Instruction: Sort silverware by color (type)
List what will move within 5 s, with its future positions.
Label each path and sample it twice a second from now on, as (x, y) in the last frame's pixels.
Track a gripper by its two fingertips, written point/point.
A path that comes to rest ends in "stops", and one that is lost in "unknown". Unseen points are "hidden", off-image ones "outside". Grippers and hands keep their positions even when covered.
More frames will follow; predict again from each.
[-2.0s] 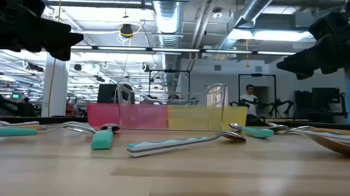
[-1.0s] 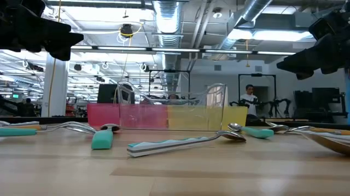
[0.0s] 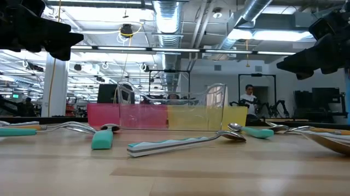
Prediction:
robot's left gripper: (81, 39)/(69, 32) (81, 39)/(69, 32) (81, 40)/(69, 31) (81, 40)/(70, 31) (84, 39)/(75, 29) (85, 24)/(77, 11) (88, 27)/(84, 15) (89, 31)/(85, 20) (89, 35)/(85, 24) (88, 41)/(84, 30) (88, 42)/(84, 30)
robot's right gripper: (284, 65)/(278, 69) (284, 65)/(278, 69) (284, 65)/(277, 69) (281, 52)/(275, 60) (277, 46)/(273, 56) (268, 25)/(267, 33) (277, 50)/(282, 53) (297, 82)/(304, 81) (291, 101)/(297, 99) (298, 121)/(305, 120) (289, 125)/(296, 124)

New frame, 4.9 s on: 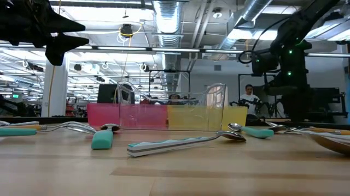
wooden-handled spoon: (301, 128) (301, 128) (301, 128) (297, 124) (273, 103) (229, 77) (206, 79) hidden hidden hidden hidden
robot's left gripper: (88, 41)/(84, 30) (88, 42)/(84, 31) (87, 41)/(84, 30) (87, 41)/(84, 30) (87, 47)/(83, 36) (87, 47)/(83, 36) (87, 48)/(84, 37) (87, 51)/(83, 41) stops
robot's right gripper: (295, 124)/(302, 123) (296, 135)/(303, 132) (300, 133)/(301, 133) (295, 130)/(296, 130) (264, 100)/(265, 100) (213, 64)/(214, 64) (199, 74)/(200, 74) (200, 102)/(200, 102) (198, 107)/(198, 107) (198, 114)/(198, 115) (193, 113)/(194, 113)

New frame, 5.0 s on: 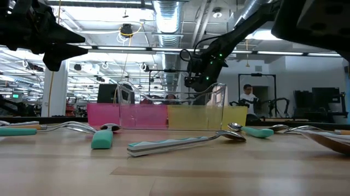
robot's left gripper: (87, 52)/(84, 42) (87, 52)/(84, 43) (87, 52)/(84, 42) (87, 52)/(84, 42) (86, 51)/(83, 41) (85, 60)/(81, 50) (77, 69)/(70, 58) (72, 66)/(68, 56) (56, 82)/(52, 77) (64, 88)/(53, 83) (61, 100)/(45, 94)
robot's right gripper: (193, 113)/(194, 113) (193, 112)/(194, 113) (194, 113)/(195, 113) (203, 97)/(204, 98) (206, 55)/(206, 58) outside/(216, 5) outside (248, 17)/(245, 22) (252, 51)/(250, 56) (248, 79)/(248, 83) (253, 92)/(252, 96)

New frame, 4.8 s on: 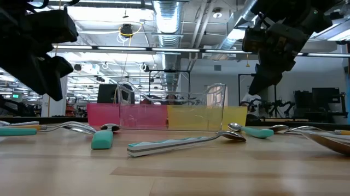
teal-handled spoon: (44, 131) (44, 131) (44, 131) (45, 130) (48, 129) (48, 97) (68, 75) (87, 53) (98, 53) stops
robot's left gripper: (59, 98)/(45, 93) (68, 113)/(56, 110) (67, 119)/(55, 117) (64, 135)/(52, 136) (55, 139)/(54, 139) (63, 97)/(63, 97) (81, 67)/(81, 67) (110, 44)/(110, 44) (119, 48)/(119, 48) stops
robot's right gripper: (250, 91)/(250, 94) (257, 91)/(255, 95) (256, 92)/(254, 95) (257, 92)/(255, 95) (257, 92)/(255, 95) (251, 89)/(250, 92) (218, 36)/(215, 46) (196, 24)/(194, 38) (157, 26)/(157, 39) (137, 23)/(135, 38) (137, 31)/(137, 35)

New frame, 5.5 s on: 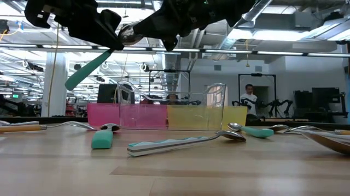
teal-handled spoon: (106, 55) (108, 57) (118, 64) (128, 71) (132, 81) (132, 93) (132, 98) hidden hidden hidden hidden
robot's left gripper: (120, 48)/(119, 48) (112, 39)/(105, 38) (95, 15)/(87, 11) (89, 2)/outside (86, 12)/(78, 6) (87, 11)/(80, 5) (87, 11)/(80, 5) (87, 11)/(80, 5) (87, 11)/(79, 5) (87, 11)/(79, 5) (80, 41)/(75, 37)
robot's right gripper: (137, 32)/(137, 32) (136, 34)/(136, 35) (142, 33)/(142, 33) (146, 51)/(147, 51) (143, 80)/(143, 80) (143, 85)/(143, 85) (141, 86)/(141, 86) (142, 85)/(143, 86) (143, 86)/(143, 87) (143, 86)/(144, 88) (157, 36)/(158, 41)

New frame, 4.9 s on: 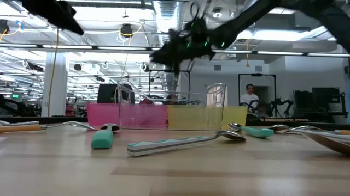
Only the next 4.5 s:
robot's left gripper: (82, 35)/(76, 31) (71, 65)/(67, 62) (50, 91)/(47, 91) (22, 111)/(29, 113) (12, 122)/(22, 127) (21, 120)/(33, 124) (51, 112)/(52, 112) (48, 113)/(48, 113) (32, 97)/(32, 97) (1, 101)/(1, 101)
robot's right gripper: (151, 51)/(152, 55) (192, 2)/(193, 7) (205, 7)/(206, 12) (202, 20)/(203, 24) (203, 21)/(203, 24) (205, 23)/(206, 27) (209, 26)/(209, 29) stops

